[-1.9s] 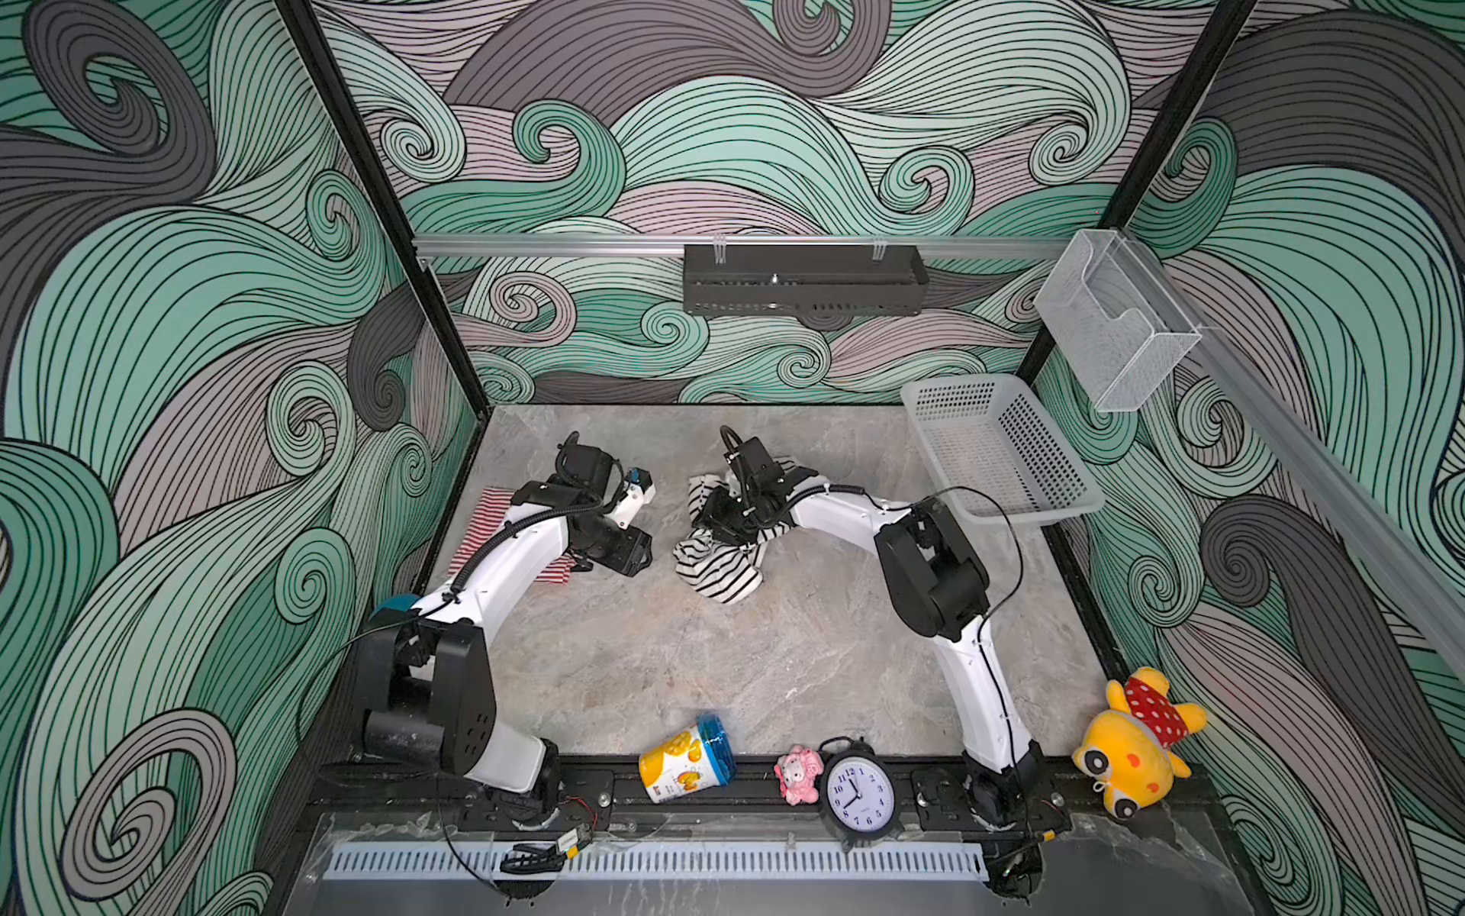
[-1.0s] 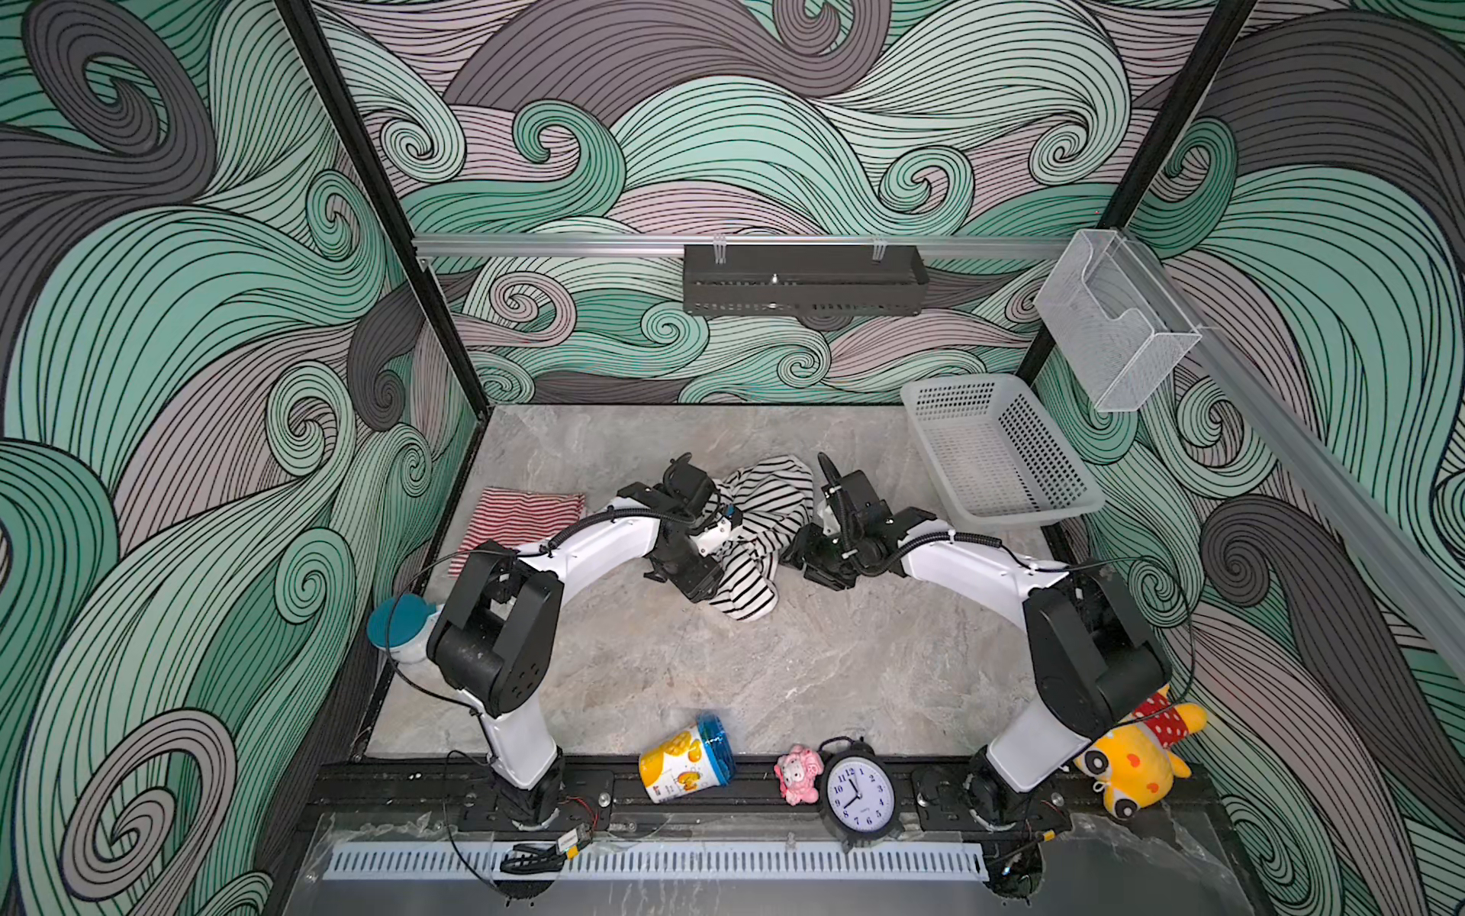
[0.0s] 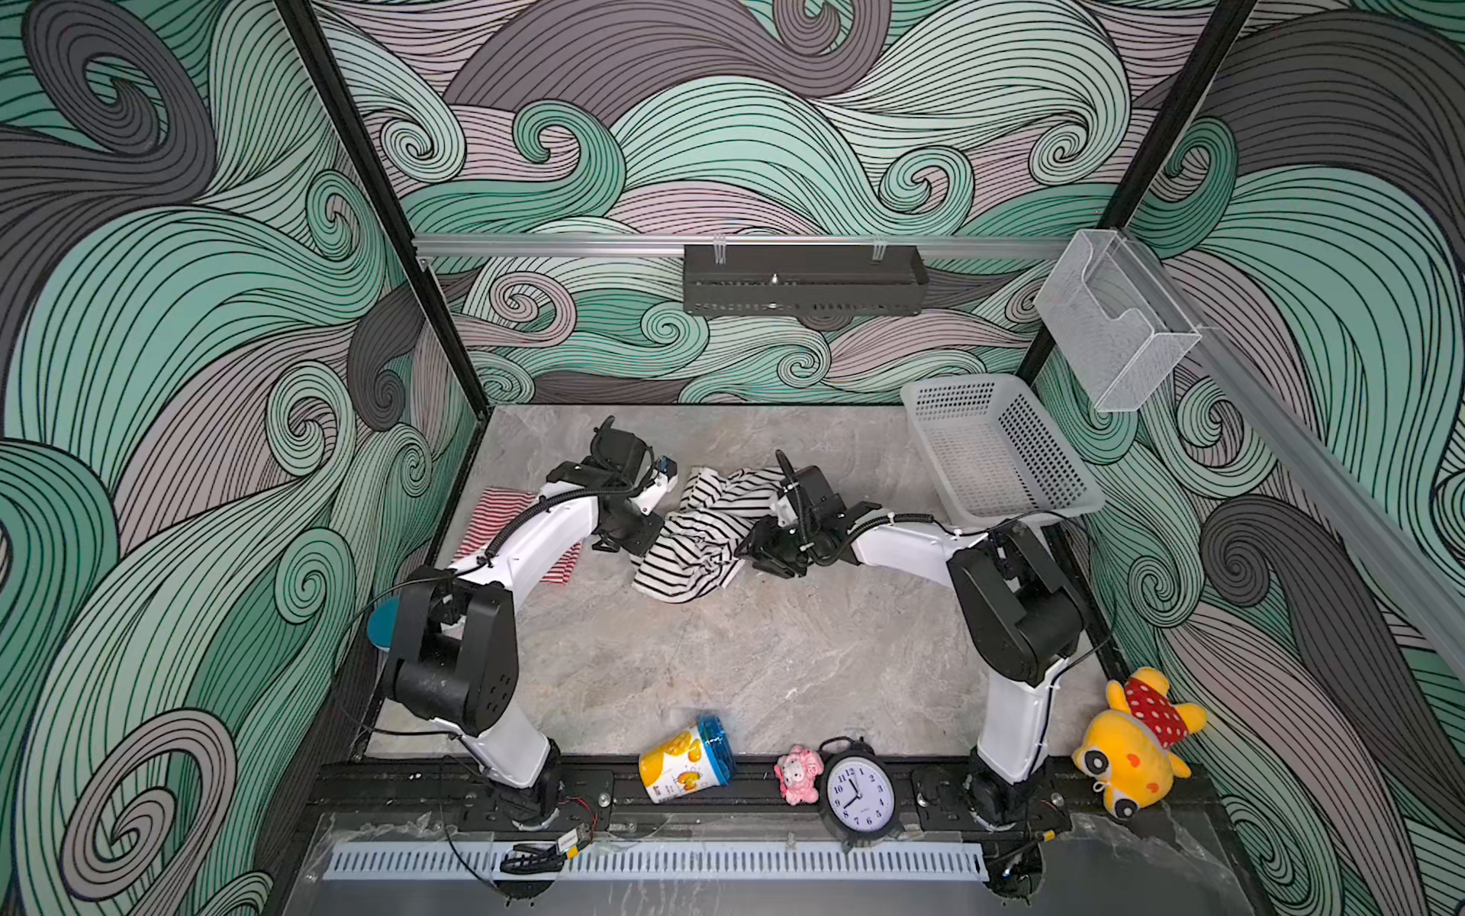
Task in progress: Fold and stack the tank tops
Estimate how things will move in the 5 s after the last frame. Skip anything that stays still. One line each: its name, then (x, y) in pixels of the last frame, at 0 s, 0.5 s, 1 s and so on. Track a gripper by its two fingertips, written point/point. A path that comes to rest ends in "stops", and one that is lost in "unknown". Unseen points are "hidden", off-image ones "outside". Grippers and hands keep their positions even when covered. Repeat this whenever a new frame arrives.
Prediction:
robot's left gripper: (641, 533)/(652, 540) (619, 551)/(642, 566) (618, 581)/(639, 595) (635, 593)/(636, 593) (622, 569)/(623, 569) (609, 599)/(625, 610) (597, 607)/(609, 613) (609, 609)/(610, 609) (601, 594)/(601, 594) stops
robot's right gripper: (735, 554)/(752, 564) (719, 567)/(736, 575) (719, 574)/(737, 581) (731, 573)/(731, 573) (773, 541)/(779, 543) (783, 571)/(799, 576) (772, 583)/(787, 586) (759, 578)/(774, 581) (779, 595)/(793, 595) (760, 618)/(776, 616) (755, 623)/(770, 616)

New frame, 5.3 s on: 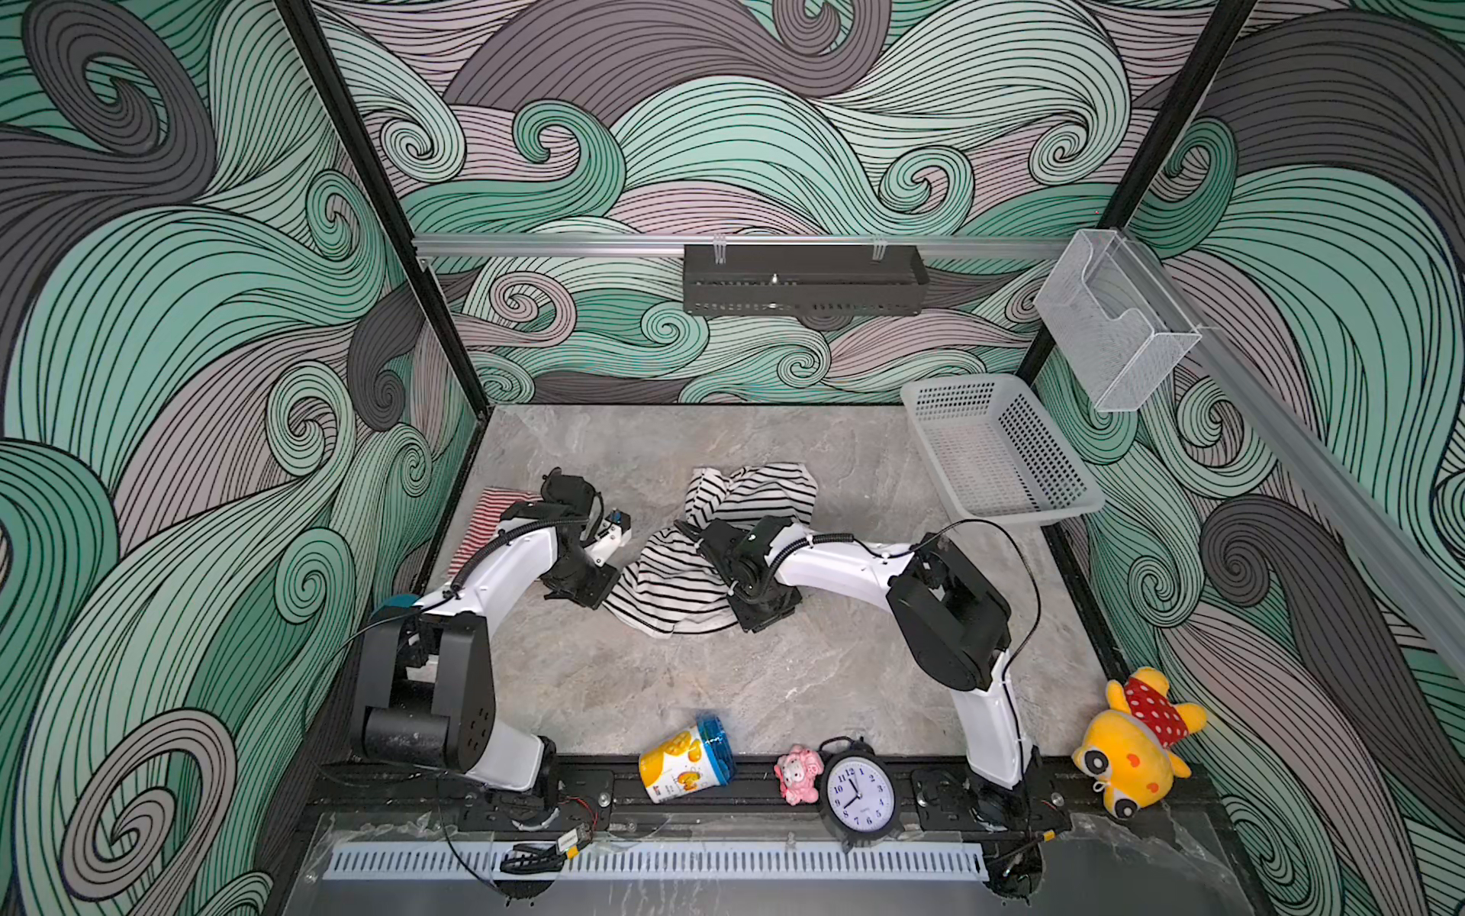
black-and-white striped tank top: (719, 554) (719, 556) (726, 569) (728, 574) stops
robot's right gripper: (759, 623)/(774, 615) (776, 614)/(777, 614) (827, 624)/(833, 626) (815, 634)/(827, 635) (813, 640)/(826, 637) (816, 645)/(830, 641) (812, 646)/(825, 640) (815, 650)/(827, 645) (823, 650)/(824, 650) (815, 624)/(816, 624) (845, 654)/(846, 654)

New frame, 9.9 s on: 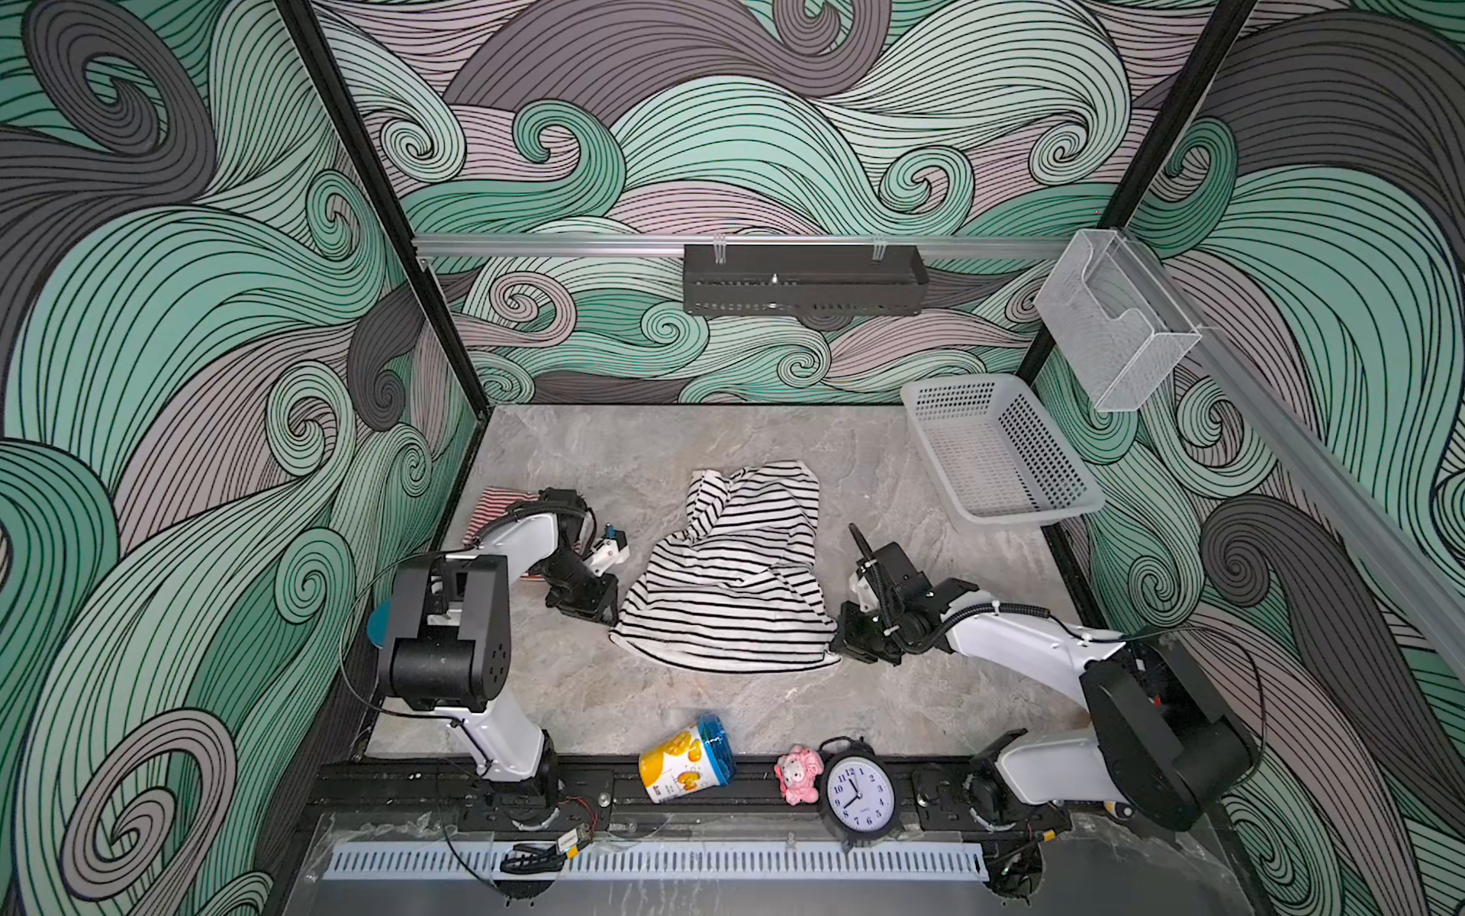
black-and-white striped tank top: (735, 582) (735, 582) (735, 582) (735, 582) (735, 582) (735, 582) (735, 582) (735, 582) (735, 576) (737, 558) (746, 522)
robot's left gripper: (602, 621)/(616, 624) (607, 621)/(620, 624) (613, 628)/(622, 630) (613, 629)/(613, 629) (608, 626)/(618, 629) (608, 627)/(619, 631) (609, 635)/(621, 639) (609, 635)/(617, 638) (604, 626)/(604, 627) (614, 559)/(614, 560) (607, 423)/(608, 423)
robot's right gripper: (831, 648)/(832, 648) (831, 649)/(832, 650) (832, 650)/(832, 650) (831, 650)/(831, 650) (831, 650)/(831, 650) (831, 651)/(831, 651) (831, 650)/(831, 651) (830, 650)/(831, 650) (830, 650)/(830, 650) (840, 574)/(841, 574) (903, 424)/(903, 424)

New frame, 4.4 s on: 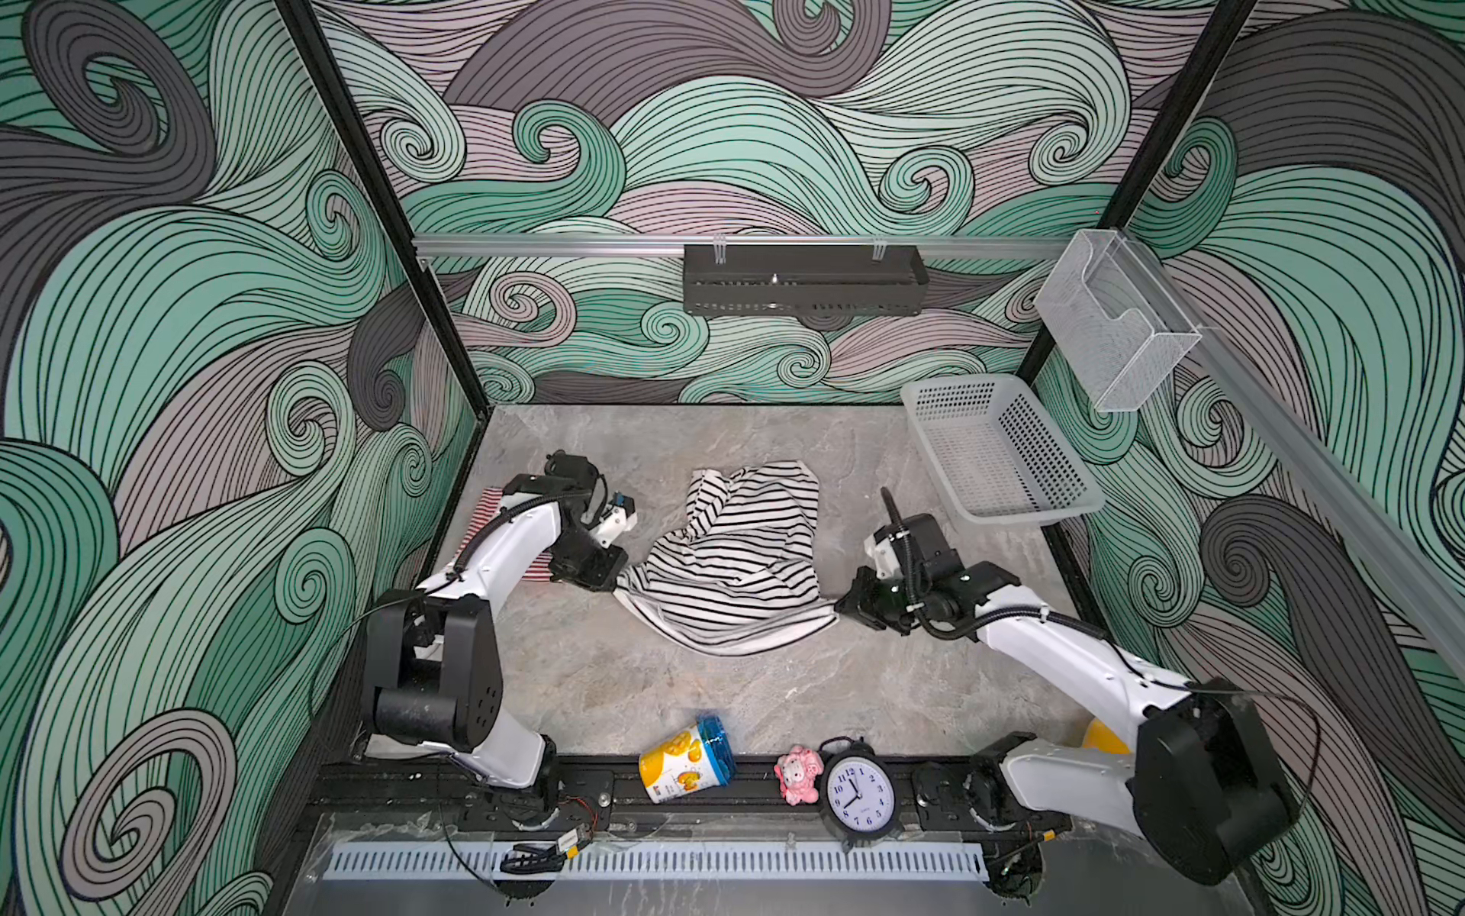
black-and-white striped tank top: (735, 566) (744, 529) (754, 493) (756, 458) (753, 419) (741, 444) (733, 475) (734, 514) (738, 538) stops
robot's left gripper: (612, 587)/(612, 587) (614, 450)/(614, 450) (543, 369)/(544, 369) (565, 351)/(565, 351) (600, 315)/(600, 315) (595, 400)/(596, 400) (609, 553)/(609, 553) (608, 612)/(609, 612) (600, 635)/(600, 635) (586, 645)/(598, 655) (631, 597)/(640, 604)
robot's right gripper: (836, 607)/(836, 608) (884, 454)/(884, 455) (990, 356)/(990, 356) (955, 350)/(955, 351) (906, 306)/(906, 306) (880, 380)/(880, 381) (855, 529)/(855, 529) (863, 588)/(863, 588) (865, 639)/(865, 639) (865, 628)/(877, 638) (836, 654)/(838, 655)

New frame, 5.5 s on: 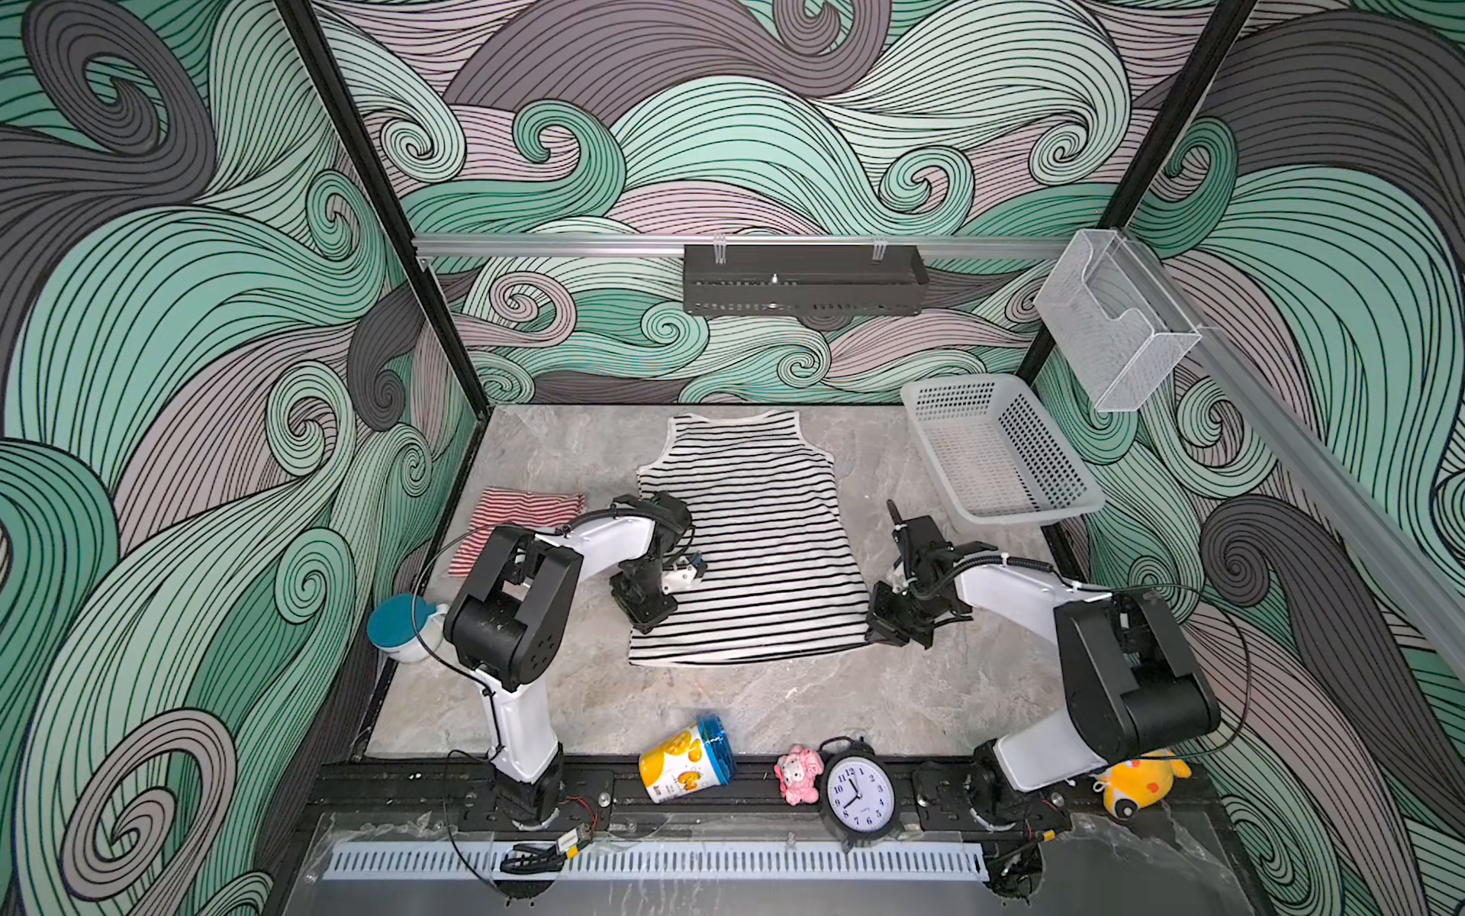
black-and-white striped tank top: (744, 547) (753, 550) (751, 550) (758, 555) stops
robot's left gripper: (641, 624)/(648, 633) (651, 609)/(658, 621) (676, 476)/(686, 483) (664, 505)/(674, 513) (661, 566)/(671, 575) (668, 553)/(678, 564) (657, 504)/(669, 512) (647, 519)/(658, 527) (646, 562)/(658, 569) (647, 551)/(661, 559) (656, 583)/(669, 597)
robot's right gripper: (866, 637)/(868, 639) (863, 611)/(868, 614) (795, 622)/(807, 625) (811, 609)/(828, 615) (860, 561)/(877, 569) (850, 525)/(868, 530) (813, 620)/(841, 624) (829, 620)/(857, 629) (851, 562)/(877, 573) (863, 560)/(891, 572) (897, 633)/(925, 652)

